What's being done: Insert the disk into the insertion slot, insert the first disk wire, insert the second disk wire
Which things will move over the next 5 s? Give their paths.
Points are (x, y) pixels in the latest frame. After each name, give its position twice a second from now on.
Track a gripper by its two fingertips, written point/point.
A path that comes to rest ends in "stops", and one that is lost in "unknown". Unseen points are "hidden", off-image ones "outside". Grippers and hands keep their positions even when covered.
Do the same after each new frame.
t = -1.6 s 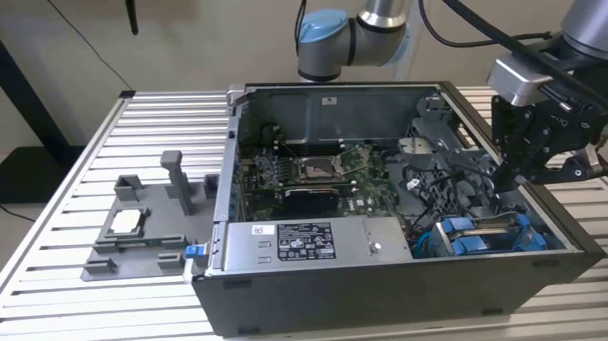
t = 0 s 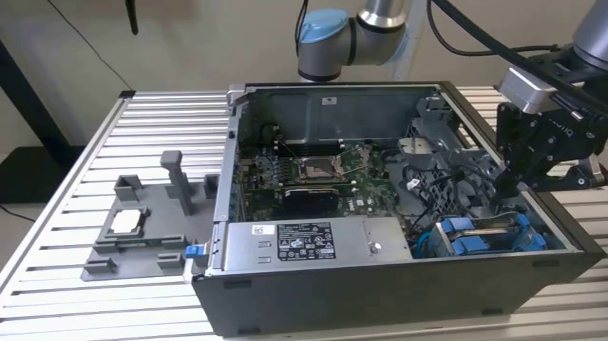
gripper: (501, 189)/(506, 194) (504, 191)/(509, 196) (502, 193)/(506, 199) (501, 194)/(505, 200) (500, 197)/(504, 203) (502, 202)/(505, 208) (501, 204)/(505, 210) stops

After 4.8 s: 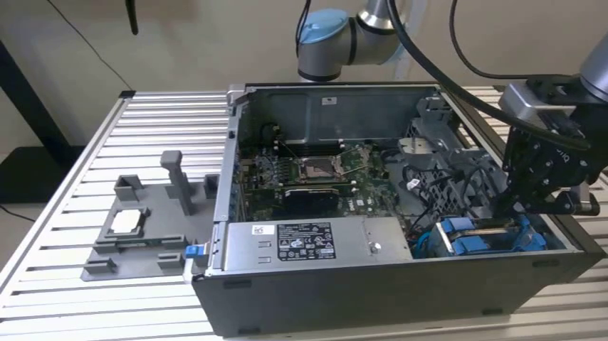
gripper: (501, 208)/(504, 215) (501, 209)/(504, 216) (502, 210)/(505, 216) (502, 211)/(505, 217) (501, 212)/(504, 218) (500, 212)/(504, 218) (499, 214)/(502, 220) (499, 215)/(502, 221) (498, 211)/(504, 222) (506, 201)/(512, 212) (515, 189)/(521, 200)

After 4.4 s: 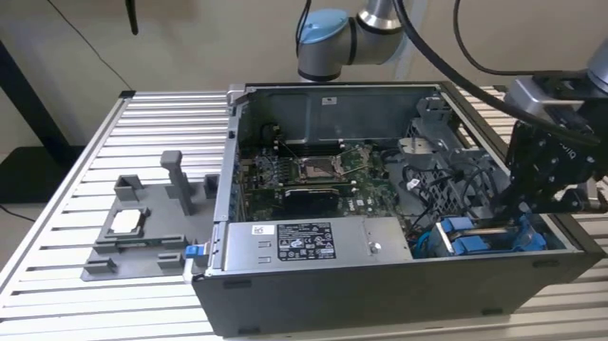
gripper: (504, 203)/(510, 214) (513, 191)/(519, 202) (519, 183)/(526, 194) (518, 181)/(525, 191) (509, 170)/(515, 180) (502, 162)/(507, 171) (500, 161)/(506, 171) (491, 162)/(497, 171) (479, 162)/(484, 172) (469, 163)/(473, 173) (457, 163)/(462, 173)

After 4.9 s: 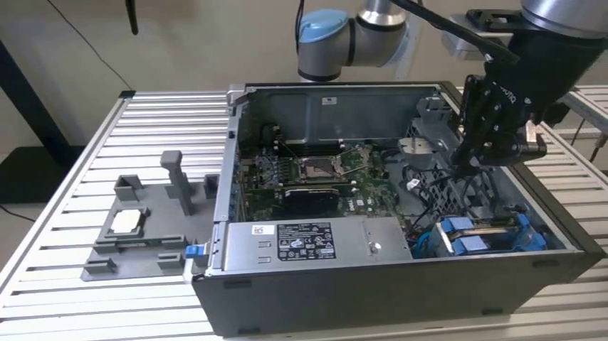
gripper: (459, 163)/(464, 173) (455, 163)/(460, 173) (454, 166)/(459, 175) (453, 166)/(459, 175) (453, 166)/(459, 175) (450, 167)/(457, 176) (450, 168)/(457, 177) (447, 167)/(454, 176) stops

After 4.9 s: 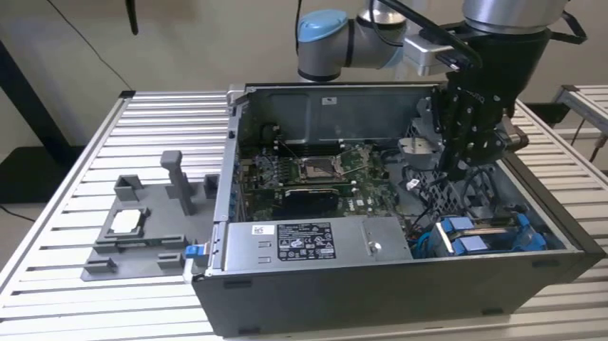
gripper: (446, 170)/(453, 178) (444, 170)/(452, 179) (444, 171)/(451, 179) (446, 173)/(450, 177) (447, 174)/(450, 177) (451, 180)/(453, 182) (456, 187)/(458, 190) (456, 187)/(459, 190) (443, 173)/(456, 187) (445, 160)/(460, 176) (447, 152)/(462, 167)

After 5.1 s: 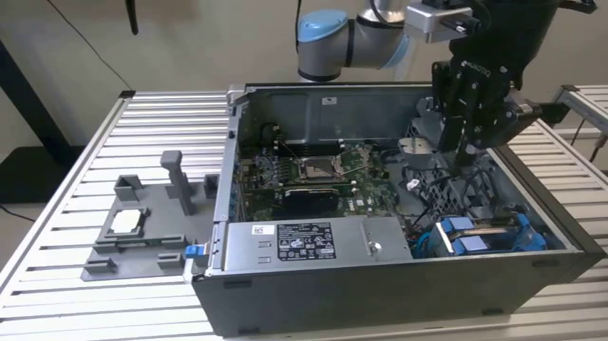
gripper: (446, 151)/(461, 165) (442, 148)/(457, 162) (441, 152)/(456, 165) (438, 153)/(453, 166) (440, 156)/(455, 169) (440, 160)/(454, 172) (440, 163)/(454, 176) (440, 166)/(453, 179) (442, 169)/(450, 177) (443, 171)/(449, 177) (447, 175)/(447, 175)

